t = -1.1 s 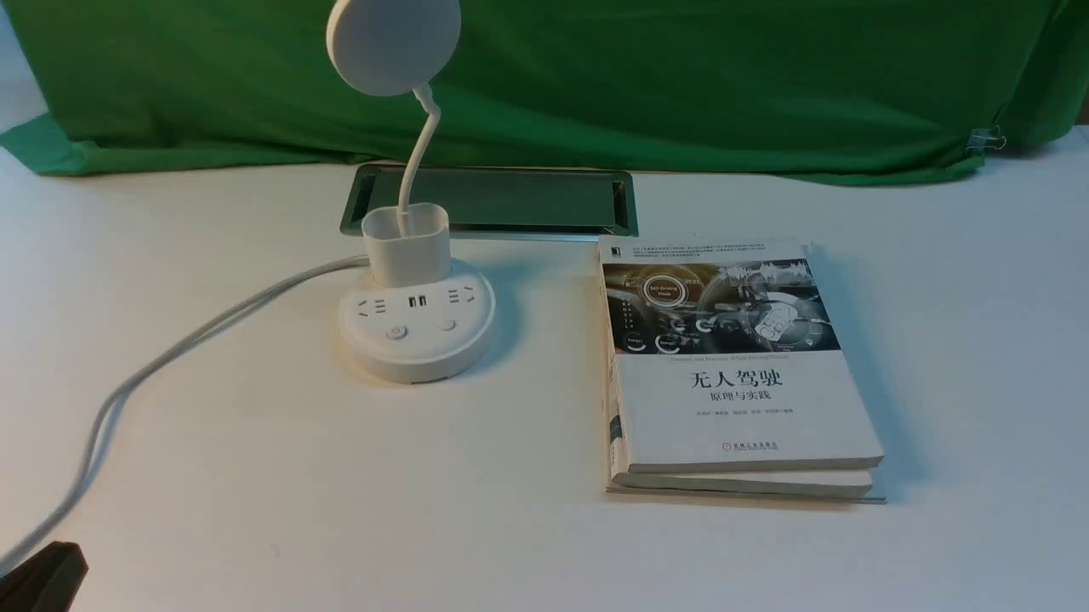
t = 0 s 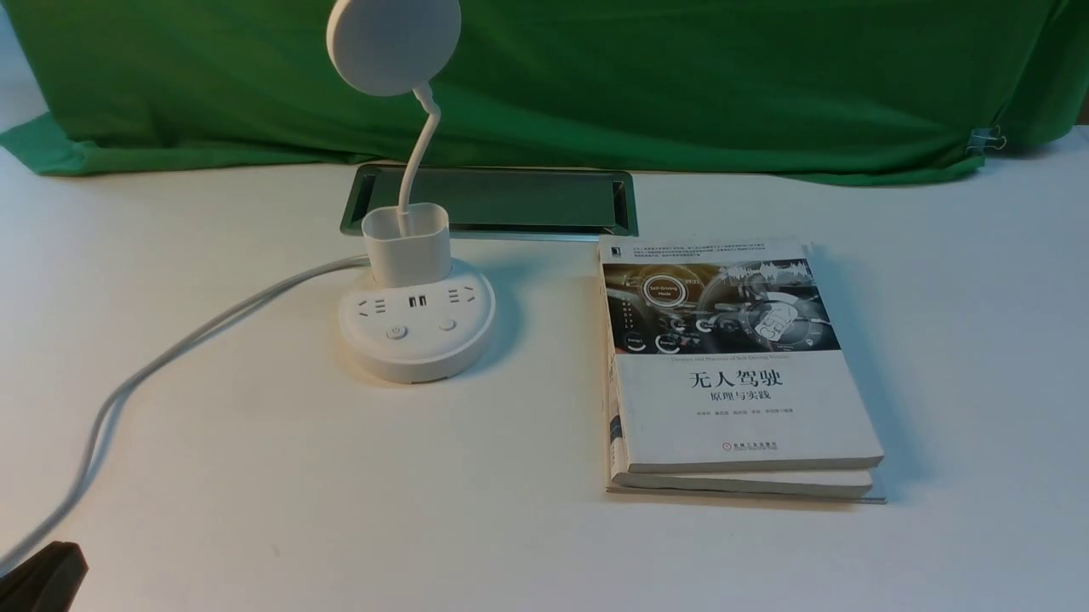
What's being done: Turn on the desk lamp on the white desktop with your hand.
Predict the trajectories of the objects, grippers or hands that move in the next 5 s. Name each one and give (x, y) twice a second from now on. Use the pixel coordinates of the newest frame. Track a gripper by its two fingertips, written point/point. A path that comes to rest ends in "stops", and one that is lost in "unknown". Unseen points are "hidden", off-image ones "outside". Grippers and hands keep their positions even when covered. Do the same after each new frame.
robot's left gripper: (71, 543)/(72, 543) outside outside (212, 364)/(212, 364) (436, 350)/(436, 350) (461, 293)/(461, 293) (459, 310)/(459, 310) (439, 338)/(439, 338) (408, 368)/(408, 368) (81, 208)/(81, 208) (214, 507)/(214, 507)

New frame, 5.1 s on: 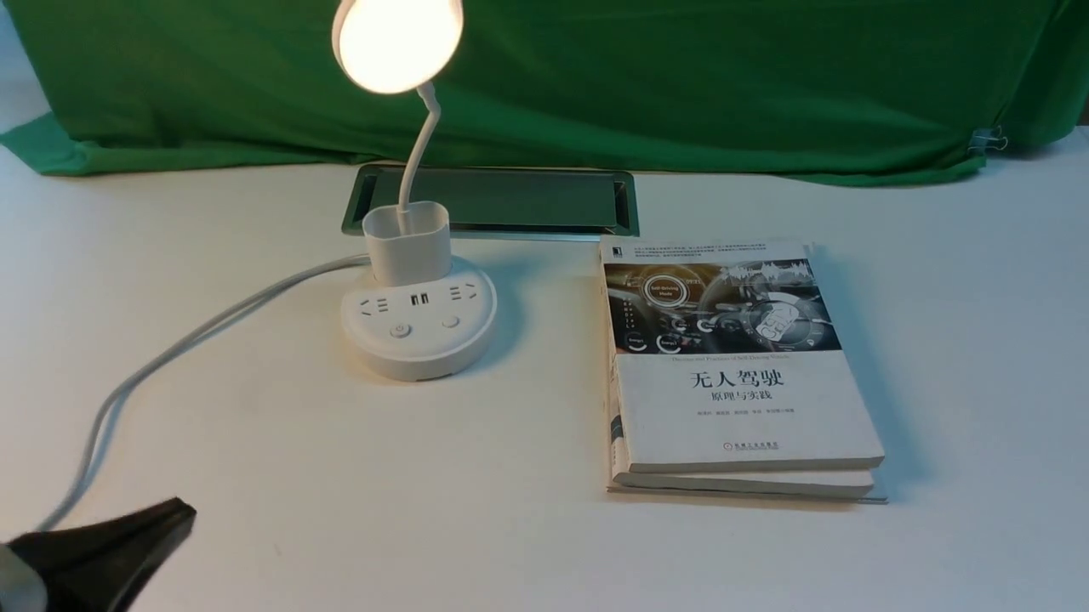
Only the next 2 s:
robot's left gripper: (199, 503)/(199, 503) outside (26, 533)/(26, 533) stops

